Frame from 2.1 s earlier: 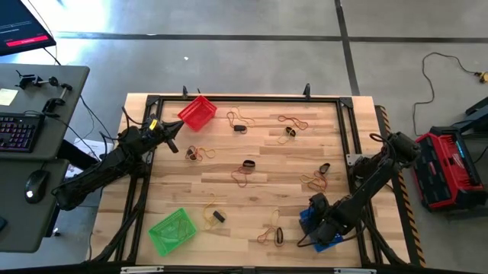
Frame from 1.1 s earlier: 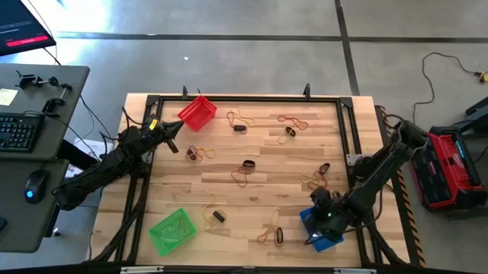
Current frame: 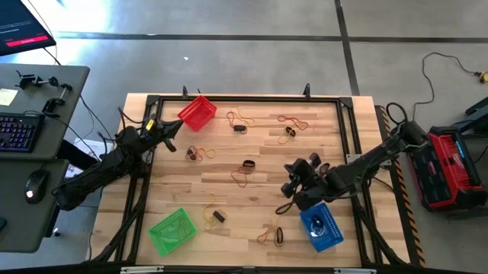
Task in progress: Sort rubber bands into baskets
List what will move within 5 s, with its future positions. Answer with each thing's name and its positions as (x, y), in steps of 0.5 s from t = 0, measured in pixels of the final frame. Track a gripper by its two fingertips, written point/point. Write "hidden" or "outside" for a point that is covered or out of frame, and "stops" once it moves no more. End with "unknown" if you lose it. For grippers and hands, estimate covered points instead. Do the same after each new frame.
robot's left gripper: (184, 122)/(184, 122) (192, 134)/(192, 134) (198, 139)/(198, 139) (209, 146)/(209, 146) (227, 150)/(227, 150) (246, 147)/(246, 147) (261, 128)/(261, 128) (259, 124)/(259, 124) (262, 121)/(262, 121) (262, 114)/(262, 114) (261, 115)/(261, 115)
robot's right gripper: (284, 166)/(285, 165) (268, 169)/(268, 169) (252, 159)/(252, 159) (251, 152)/(251, 152) (259, 156)/(259, 156) (271, 157)/(271, 157) (283, 166)/(283, 166) (285, 163)/(285, 163) (286, 135)/(286, 135) (288, 123)/(288, 123) (286, 120)/(289, 117)

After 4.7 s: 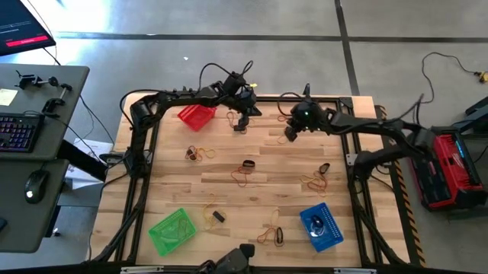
red rubber band: (293, 122) (293, 122) hidden hidden hidden hidden (276, 132) (270, 134) (267, 136) (264, 138) (261, 139)
robot's left gripper: (261, 114)/(261, 114) (260, 116)/(260, 116) (260, 116)/(260, 116) (261, 117)/(261, 117) (264, 121)/(264, 124) (266, 123)/(266, 128) (267, 124)/(267, 126) (264, 125)/(264, 125) (264, 124)/(264, 125) (259, 137)/(258, 139) (258, 137)/(257, 141)
robot's right gripper: (287, 122)/(288, 121) (286, 119)/(289, 115) (287, 122)/(289, 119) (284, 114)/(284, 114) (275, 119)/(275, 119) (274, 127)/(274, 127) (272, 129)/(272, 129) (272, 129)/(272, 129) (271, 129)/(271, 129) (270, 134)/(271, 131) (270, 138)/(271, 133)

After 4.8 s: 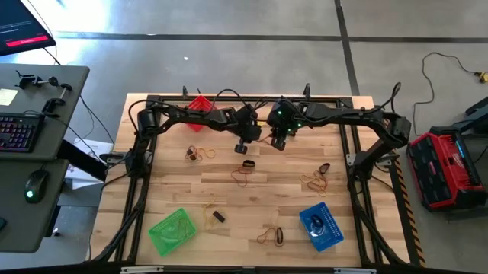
robot's right gripper: (270, 136)/(271, 132) (271, 139)/(272, 134) (273, 140)/(274, 136) (280, 148)/(282, 144) (288, 150)/(290, 146) stops

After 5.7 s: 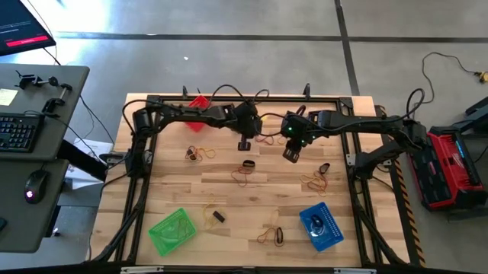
red rubber band: (260, 139) (260, 139) (260, 139) (258, 137) (247, 123) (235, 109) (221, 98) (203, 103) (199, 110) (199, 114) (199, 115)
robot's left gripper: (258, 135)/(258, 136) (260, 136)/(259, 142) (260, 136)/(259, 141) (257, 140)/(257, 140) (255, 136)/(255, 136) (247, 112)/(247, 112) (216, 95)/(216, 95) (200, 102)/(200, 102) (201, 108)/(201, 108) stops
robot's right gripper: (287, 148)/(289, 144) (286, 149)/(288, 144) (286, 149)/(288, 144) (286, 149)/(288, 145) (286, 149)/(289, 145) (282, 152)/(284, 148) (279, 151)/(281, 146) (277, 150)/(279, 145) (274, 146)/(275, 141) (270, 139)/(271, 137) (267, 136)/(267, 136)

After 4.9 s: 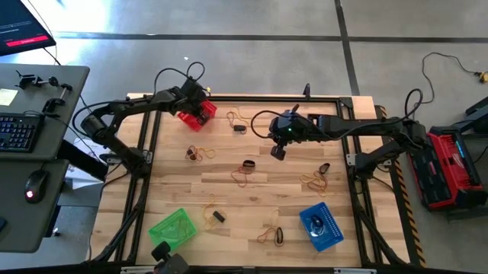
robot's left gripper: (200, 108)/(201, 109) (206, 99)/(207, 100) (208, 110)/(209, 112) (210, 119)/(211, 120) (212, 126)/(213, 128) (216, 132)/(216, 134) (222, 143)/(222, 144) (219, 153)/(218, 155) stops
robot's right gripper: (268, 137)/(268, 137) (259, 139)/(259, 139) (254, 139)/(254, 139) (263, 151)/(263, 151) (270, 149)/(270, 149) (286, 143)/(288, 141) (293, 134)/(298, 130) stops

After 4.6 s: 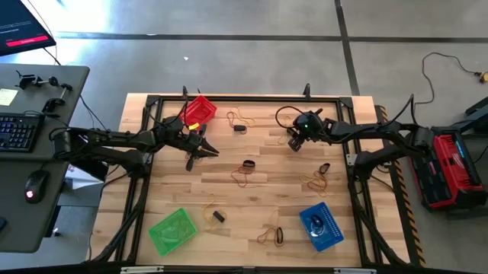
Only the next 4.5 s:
black rubber band: (291, 132) (291, 132) (292, 137) (294, 143) (295, 148) (304, 181) (313, 201) hidden hidden hidden
robot's right gripper: (291, 134)/(295, 129) (291, 135)/(297, 128) (294, 133)/(296, 130) (299, 137)/(299, 137) (300, 151)/(300, 151) (311, 189)/(311, 189) (323, 208)/(323, 208) (320, 219)/(320, 219) (315, 224)/(315, 224) (316, 226)/(317, 226)

